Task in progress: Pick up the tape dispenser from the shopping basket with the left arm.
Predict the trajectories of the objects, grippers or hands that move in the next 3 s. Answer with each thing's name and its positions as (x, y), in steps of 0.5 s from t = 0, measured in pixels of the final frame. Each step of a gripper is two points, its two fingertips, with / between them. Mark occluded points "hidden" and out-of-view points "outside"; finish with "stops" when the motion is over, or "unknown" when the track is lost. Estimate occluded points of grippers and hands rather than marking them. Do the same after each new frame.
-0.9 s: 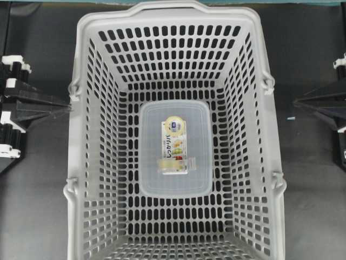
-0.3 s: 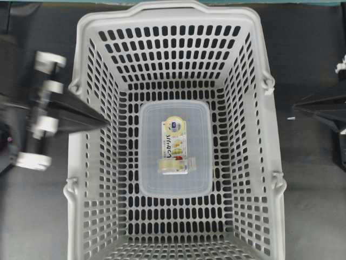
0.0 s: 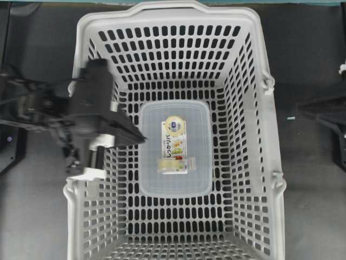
clear tape dispenser with yellowish tape: (176, 165) (176, 165) (176, 165) (176, 164) (181, 149) (185, 143) (183, 146)
left gripper: (146, 141)/(146, 139) (160, 161)/(158, 132) (170, 176)/(168, 142) (174, 171)/(172, 157) (174, 154)/(173, 139) (176, 149)/(175, 133) (176, 155)/(174, 136)
right gripper: (296, 106)/(296, 110) (296, 92)/(297, 118) (297, 87)/(301, 120) stops

